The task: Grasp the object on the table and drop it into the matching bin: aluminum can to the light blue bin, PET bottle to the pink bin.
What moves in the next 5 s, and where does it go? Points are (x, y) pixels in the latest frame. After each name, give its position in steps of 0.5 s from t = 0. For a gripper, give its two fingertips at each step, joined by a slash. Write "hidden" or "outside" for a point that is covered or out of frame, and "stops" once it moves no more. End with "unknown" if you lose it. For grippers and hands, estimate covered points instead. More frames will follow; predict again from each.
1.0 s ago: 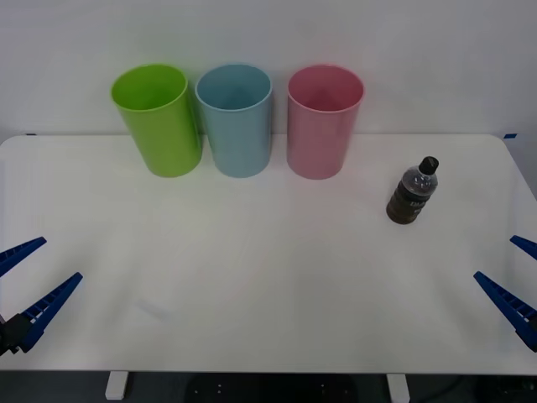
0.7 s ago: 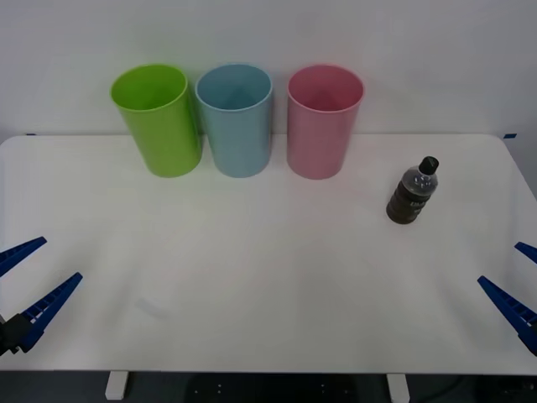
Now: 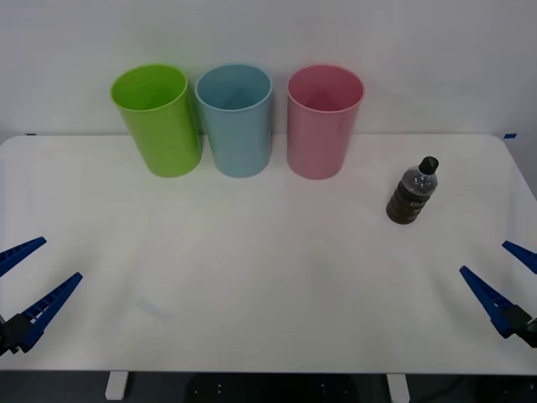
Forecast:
PET bottle with black cap: (412, 191) (412, 191) (412, 191) (412, 191) (412, 191) (412, 191) (412, 191) (411, 191) (409, 187) (412, 173) (421, 151)
right gripper: (462, 268)/(504, 243) (445, 259)/(496, 236) (427, 240)/(476, 222) (413, 223)/(461, 210) (402, 213)/(449, 201) (389, 201)/(435, 189) (380, 191)/(426, 179) (385, 188)/(420, 178) (391, 184)/(417, 177) (395, 171)/(419, 164) (400, 148)/(424, 140)

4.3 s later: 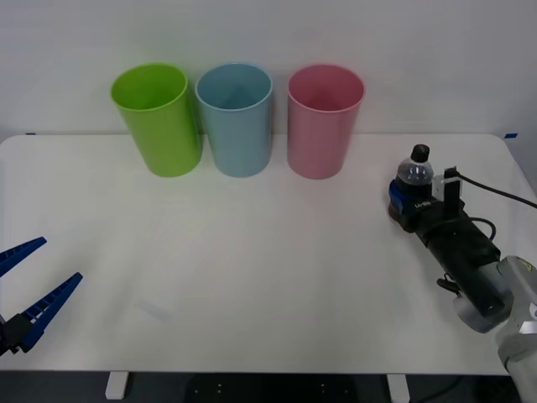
PET bottle with black cap: (409, 184) (417, 161) (425, 139) (432, 113) (409, 64) (379, 37) (353, 26) (339, 24) (331, 79) (325, 134) hidden
right gripper: (393, 181)/(417, 175) (398, 159)/(422, 151) (402, 136)/(427, 128) (406, 111)/(430, 102) (382, 64)/(408, 55) (355, 38)/(381, 30) (333, 28)/(359, 20) (318, 26)/(347, 17) (308, 28)/(348, 17) (308, 43)/(357, 27) (322, 72)/(370, 49)

